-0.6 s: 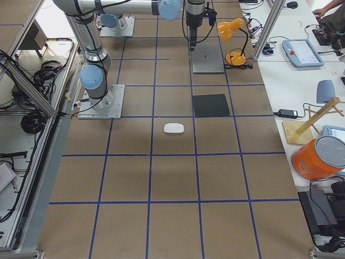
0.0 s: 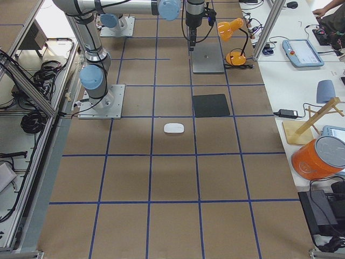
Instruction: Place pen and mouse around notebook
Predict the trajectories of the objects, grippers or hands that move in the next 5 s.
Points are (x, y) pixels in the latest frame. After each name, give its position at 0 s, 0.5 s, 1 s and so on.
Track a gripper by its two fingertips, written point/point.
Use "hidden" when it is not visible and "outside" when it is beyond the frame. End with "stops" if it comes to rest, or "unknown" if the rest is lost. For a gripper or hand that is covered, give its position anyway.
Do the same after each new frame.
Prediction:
white computer mouse: (174, 128) (174, 128) (174, 128) (174, 128) (174, 128) (180, 125) (193, 119) (204, 113) (211, 108) (215, 105) (213, 105)
pink pen: hidden hidden (175, 10) (175, 10) (175, 10) (176, 10) (178, 10) (177, 17) (174, 33) (172, 42) hidden
left gripper: outside outside outside outside outside (175, 12)/(176, 9) (177, 12)/(178, 9) (176, 18)/(178, 16) (172, 33)/(176, 33) (170, 45)/(175, 46) (170, 53)/(176, 54)
right gripper: (192, 51)/(192, 47) (191, 71)/(191, 67) (188, 91)/(189, 86) (183, 108)/(183, 103) (177, 126)/(178, 119) (180, 133)/(181, 126) (195, 125)/(195, 118) (206, 118)/(206, 111) (214, 112)/(213, 106) (220, 107)/(219, 101) (222, 104)/(221, 98)

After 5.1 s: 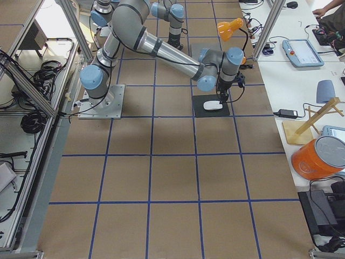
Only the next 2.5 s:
left gripper: (170, 55)/(176, 56) (170, 49)/(180, 52) (170, 45)/(183, 49) outside outside outside
right gripper: (223, 104)/(222, 98) (209, 71)/(208, 66) (198, 47)/(198, 42) (195, 46)/(194, 42) stops

